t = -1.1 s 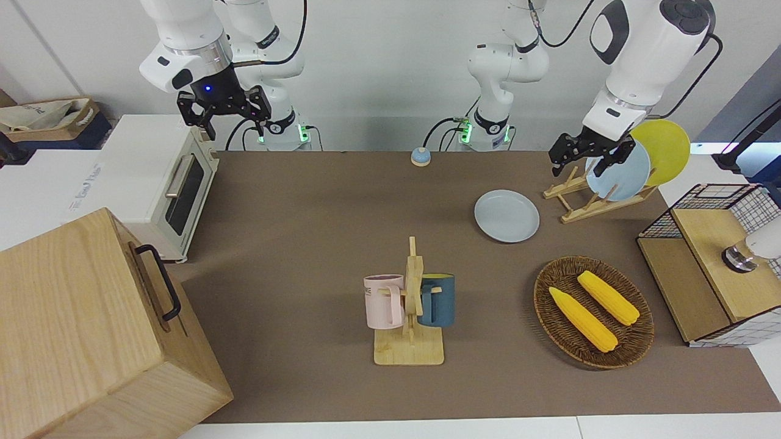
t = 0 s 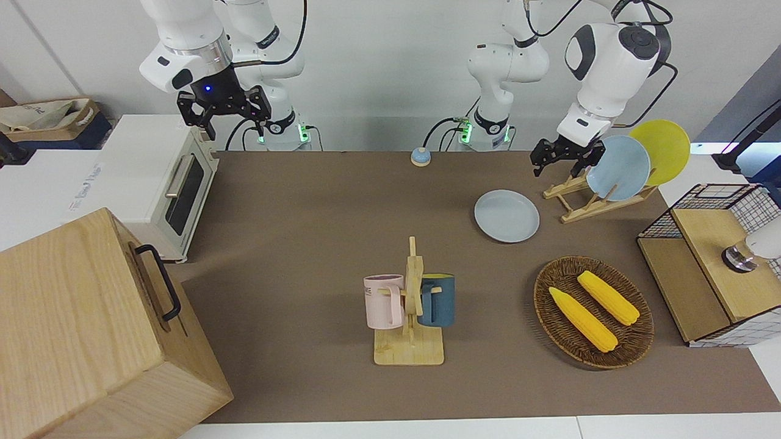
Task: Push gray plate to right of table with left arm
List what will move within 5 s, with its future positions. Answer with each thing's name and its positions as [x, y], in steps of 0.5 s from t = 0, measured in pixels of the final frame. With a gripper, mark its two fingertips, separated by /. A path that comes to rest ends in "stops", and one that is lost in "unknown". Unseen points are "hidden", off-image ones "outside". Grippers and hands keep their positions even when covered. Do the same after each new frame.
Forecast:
gray plate: [506, 216] [506, 216] [506, 216] [506, 216] [506, 216] [506, 216] [506, 216] [505, 216] [501, 216] [471, 217] [427, 215]
right gripper: [537, 176]/[576, 177] [526, 187]/[561, 187] [520, 198]/[553, 198] [518, 205]/[550, 204] [517, 210]/[547, 209] [519, 213]/[544, 211] [526, 214]/[537, 213] [530, 215]/[533, 213] [526, 215]/[529, 214] [496, 216]/[500, 215] [453, 212]/[456, 211]

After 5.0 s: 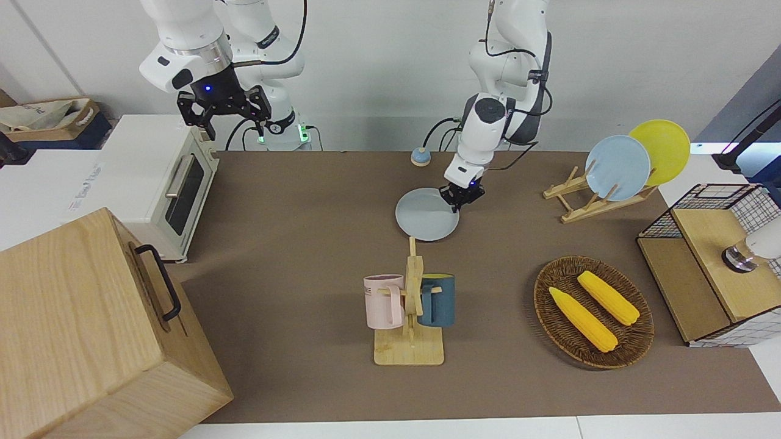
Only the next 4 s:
gray plate: [427, 215] [392, 215] [350, 218] [325, 220] [318, 221] stops
right gripper: [453, 212]/[456, 211] [418, 213]/[422, 212] [378, 215]/[382, 214] [353, 217]/[357, 215] [346, 219]/[353, 218] [350, 218]/[376, 217] [385, 209]/[419, 208] [435, 196]/[472, 196] [472, 187]/[510, 188]

